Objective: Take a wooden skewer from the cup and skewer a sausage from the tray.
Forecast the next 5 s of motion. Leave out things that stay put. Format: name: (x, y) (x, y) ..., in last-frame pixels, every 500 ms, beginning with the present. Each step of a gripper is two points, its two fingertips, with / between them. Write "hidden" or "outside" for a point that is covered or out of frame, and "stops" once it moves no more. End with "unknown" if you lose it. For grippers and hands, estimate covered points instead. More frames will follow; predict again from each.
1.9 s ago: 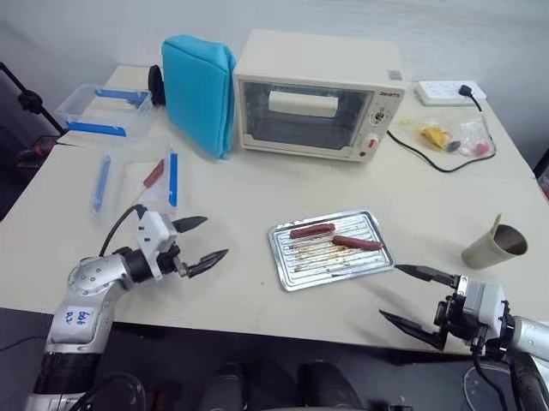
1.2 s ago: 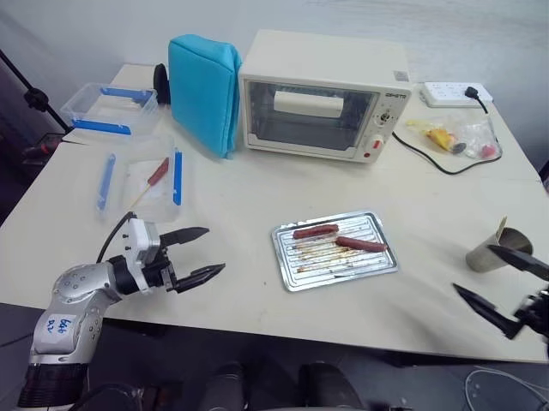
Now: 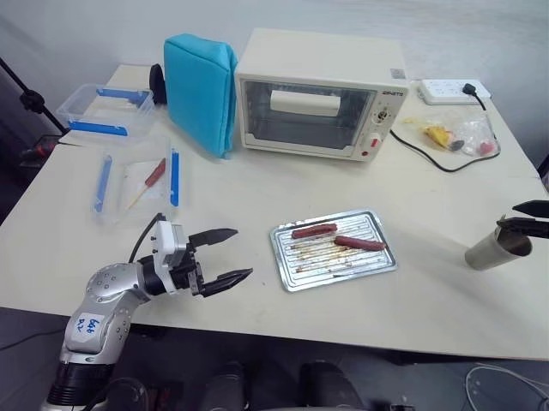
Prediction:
wooden skewer: (490, 237) (490, 237) (490, 237) (490, 237) (490, 237) (490, 237) (491, 239) (501, 253) (511, 253) (534, 267) (504, 247)
wooden skewer: (488, 238) (488, 238) (488, 238) (488, 238) (488, 238) (488, 238) (488, 238) (490, 251) (480, 253) (512, 271) (523, 285)
metal cup: (495, 247) (495, 247) (495, 247) (495, 247) (495, 247) (495, 247) (495, 247) (503, 262) (497, 264) (509, 274) (513, 283)
left gripper: (238, 231)/(253, 269) (238, 230)/(254, 269) (238, 229)/(253, 268) (238, 229)/(253, 268) (238, 229)/(252, 268) (236, 229)/(251, 267) (235, 228)/(250, 266) (234, 226)/(249, 263) (234, 226)/(249, 263) (236, 225)/(251, 261) (245, 218)/(261, 256)
right gripper: (512, 208)/(497, 223) (505, 216)/(501, 222) (513, 206)/(499, 219) (506, 209)/(488, 228) (499, 213)/(477, 236) (489, 220)/(478, 233) (489, 224)/(481, 233) (488, 222)/(485, 227) (511, 216)/(509, 219) (541, 225)/(540, 228) (512, 211)/(510, 214)

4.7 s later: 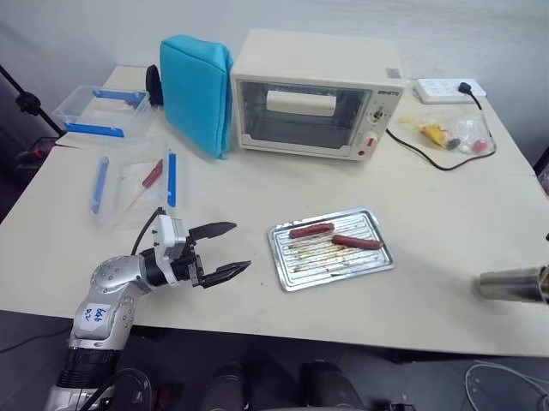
wooden skewer: (544, 271) (478, 232) (412, 194) (355, 174) (344, 170) (306, 185) (245, 212) (202, 232) stops
metal cup: (515, 285) (512, 282) (508, 279) (510, 281) (509, 279) (509, 279) (509, 279) (506, 278) (502, 276) stops
left gripper: (237, 224)/(251, 261) (251, 214)/(267, 252) (266, 204)/(283, 242) (308, 164)/(335, 203) (336, 155)/(355, 180) (307, 175)/(316, 186) (251, 203)/(256, 209) (209, 225)/(211, 229) stops
right gripper: (547, 235)/(546, 238) (489, 195)/(487, 198) (430, 155)/(429, 159) (382, 131)/(380, 134) (375, 126)/(374, 130) (383, 161)/(379, 174) (395, 219)/(387, 249) (397, 252)/(387, 291) (362, 224)/(353, 257) (337, 228)/(331, 252) (337, 238)/(334, 252)

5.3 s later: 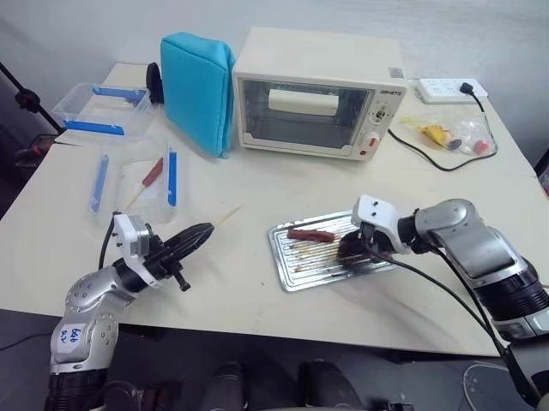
wooden skewer: (206, 231) (207, 232) (224, 247) (242, 262) (260, 271) (262, 272) (264, 273) (267, 273) (271, 272) stops
red sausage: (364, 250) (367, 254) (359, 258) (351, 261) (344, 265) stops
left gripper: (212, 223)/(214, 227) (214, 223)/(216, 227) (230, 240)/(232, 244) (247, 256)/(248, 261) (265, 268)/(265, 273) (267, 269)/(267, 274) (269, 270)/(269, 275) (272, 270)/(272, 275) (276, 269)/(276, 274) stops
right gripper: (340, 241)/(337, 255) (356, 236)/(347, 254) (346, 245)/(340, 260) (336, 253)/(333, 267) (326, 261)/(326, 273) stops

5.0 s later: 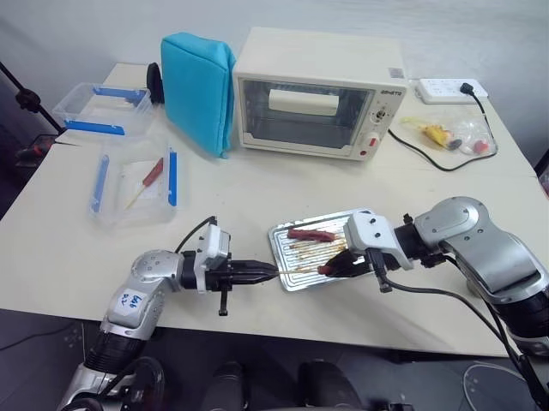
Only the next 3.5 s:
wooden skewer: (274, 272) (276, 273) (276, 274) (283, 272) (298, 267) (237, 232) (157, 191) (98, 169)
red sausage: (344, 268) (343, 268) (344, 269) (345, 268) (351, 265) (273, 218) (174, 160) (99, 132)
left gripper: (279, 270)/(279, 275) (281, 270)/(281, 275) (280, 270)/(280, 276) (288, 269)/(288, 274) (302, 263)/(302, 268) (240, 229)/(241, 233) (158, 189)/(160, 190) (96, 166)/(100, 166)
right gripper: (326, 264)/(326, 276) (325, 265)/(326, 277) (326, 265)/(327, 277) (327, 264)/(328, 276) (334, 261)/(334, 273) (347, 236)/(338, 256) (362, 205)/(342, 236) (362, 187)/(335, 230)

